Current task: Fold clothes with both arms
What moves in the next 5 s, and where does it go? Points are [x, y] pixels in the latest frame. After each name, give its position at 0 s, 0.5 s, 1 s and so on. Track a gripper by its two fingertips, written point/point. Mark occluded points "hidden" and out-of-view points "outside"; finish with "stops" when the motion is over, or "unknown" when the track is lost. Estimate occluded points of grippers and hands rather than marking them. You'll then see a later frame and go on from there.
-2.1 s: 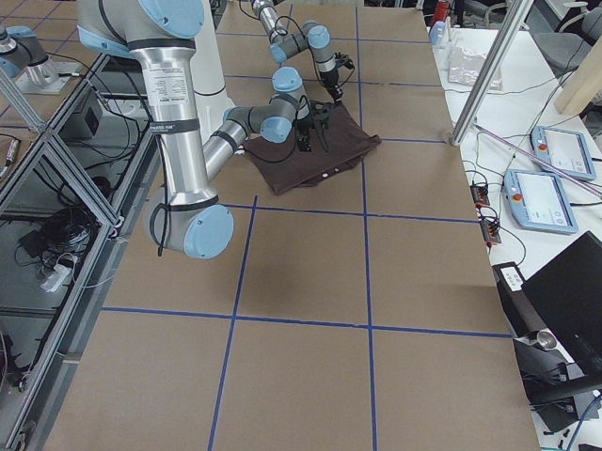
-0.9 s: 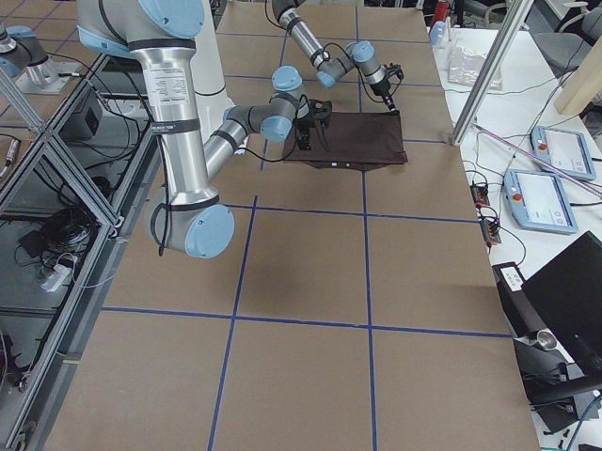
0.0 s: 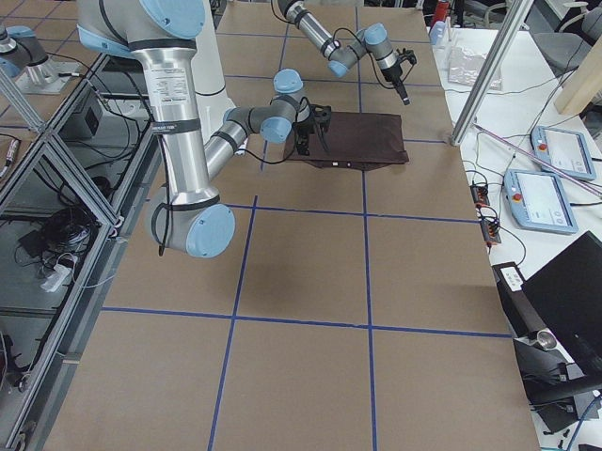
robot's left gripper: [400, 95]/[404, 103] [383, 83]/[387, 91] [378, 79]/[382, 87] [376, 78]/[379, 85] stops
robot's right gripper: [311, 137]/[307, 156] [308, 137]/[307, 154] [306, 141]/[307, 156] [302, 143]/[303, 158] [292, 146]/[293, 160] [287, 151]/[289, 163] [286, 154]/[288, 166] [288, 157]/[289, 169] [294, 163]/[295, 175] [299, 163]/[300, 175] [313, 145]/[315, 159]

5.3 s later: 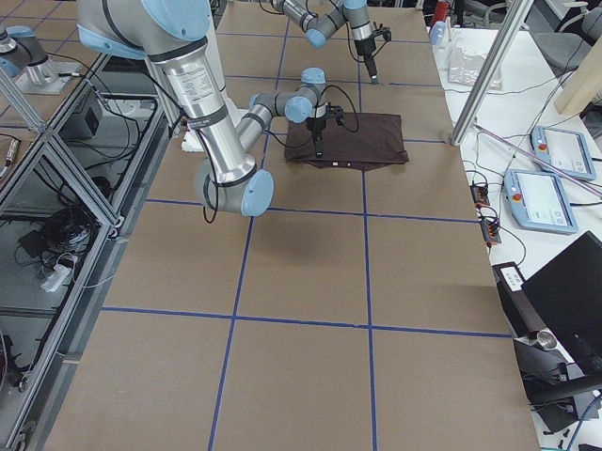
robot's left gripper: [372, 78]/[375, 85] [372, 78]/[374, 85] [372, 78]/[374, 85] [372, 78]/[375, 85] [372, 78]/[375, 85] [372, 78]/[375, 85] [371, 78]/[374, 84] [366, 72]/[370, 77] [363, 66]/[366, 69] [360, 65]/[363, 68] [339, 69]/[344, 72]
robot's right gripper: [316, 144]/[318, 158] [311, 147]/[314, 161] [307, 153]/[309, 166] [306, 157]/[308, 170] [308, 162]/[311, 175] [311, 173]/[314, 186] [325, 157]/[328, 171] [327, 146]/[332, 160] [328, 145]/[332, 159] [329, 139]/[334, 154] [325, 127]/[328, 143]

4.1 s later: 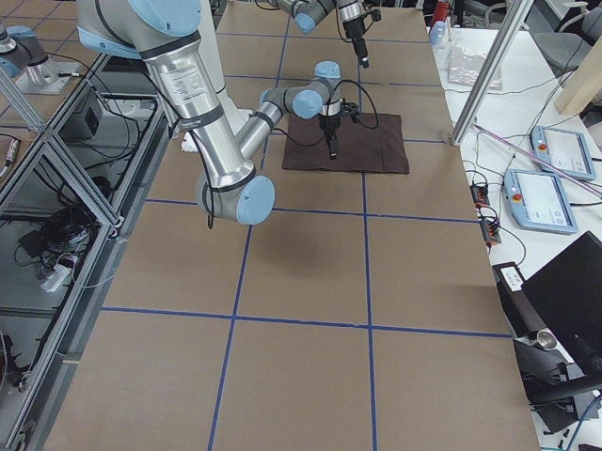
robot's left gripper: [362, 65]/[366, 69] [356, 64]/[359, 67] [330, 78]/[335, 82] [303, 98]/[310, 105] [290, 106]/[296, 114] [288, 108]/[294, 115] [290, 110]/[294, 116] stops
robot's right gripper: [328, 145]/[333, 159] [329, 136]/[334, 151] [323, 123]/[325, 140] [321, 119]/[322, 136] [321, 119]/[322, 136] [321, 119]/[322, 137] [321, 119]/[323, 137] [322, 120]/[323, 137] [321, 123]/[322, 141] [312, 129]/[307, 146] [303, 144]/[292, 159]

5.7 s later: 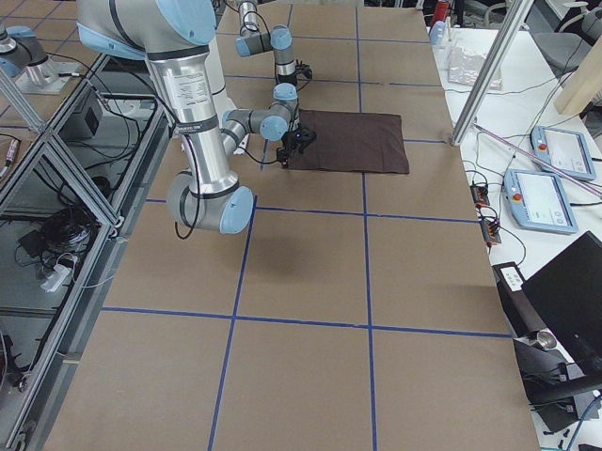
dark brown shirt: [345, 142] [345, 142] [345, 142] [345, 142] [345, 142] [345, 143] [345, 143] [345, 145] [334, 140] [323, 136] [321, 133]
robot's left gripper: [293, 113]/[293, 113] [293, 113]/[294, 113] [293, 113]/[293, 113] [293, 113]/[293, 113] [293, 113]/[294, 113] [293, 113]/[294, 113] [293, 113]/[294, 113] [294, 113]/[294, 113] [291, 108]/[291, 108] [267, 92]/[268, 92] [261, 83]/[261, 84]
robot's right gripper: [300, 154]/[286, 167] [299, 151]/[284, 162] [296, 151]/[281, 162] [297, 153]/[282, 163] [296, 153]/[282, 163] [295, 153]/[284, 160] [294, 153]/[287, 158] [293, 153]/[292, 153] [290, 147]/[289, 147] [274, 134]/[273, 134] [282, 126]/[281, 127]

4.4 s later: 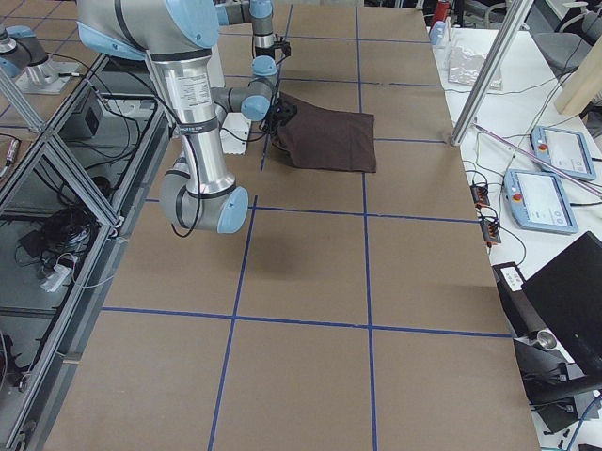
dark brown shirt: [324, 136] [322, 134] [324, 133] [329, 133] [334, 133] stops
robot's left gripper: [271, 95]/[271, 95] [259, 84]/[259, 84] [298, 83]/[298, 83] [325, 86]/[325, 86] [332, 91]/[332, 91] [363, 87]/[368, 91] [370, 75]/[377, 84] [375, 45]/[377, 54] [377, 1]/[371, 12] outside/[357, 2] outside/[350, 4]
robot's right gripper: [276, 135]/[275, 136] [279, 127]/[278, 128] [304, 122]/[303, 123] [326, 125]/[326, 126] [337, 126]/[336, 127] [375, 132]/[367, 138] [395, 136]/[383, 150] [409, 176]/[402, 194] [394, 255]/[398, 283] [363, 291]/[368, 325] [350, 295]/[352, 329]

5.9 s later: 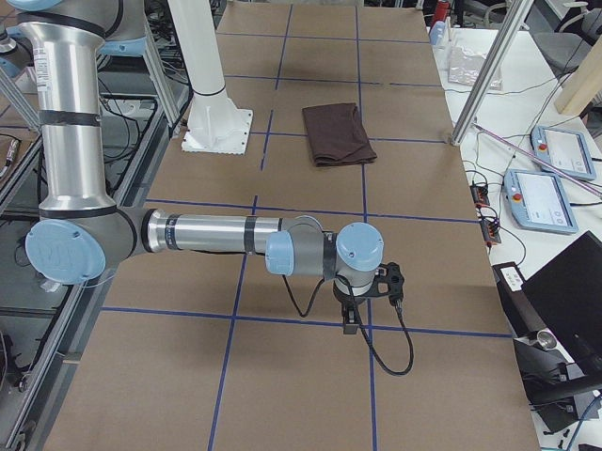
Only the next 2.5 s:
robot's right gripper: [346, 291]/[348, 325] [336, 286]/[334, 320] [329, 288]/[323, 321] [329, 287]/[323, 320] stops

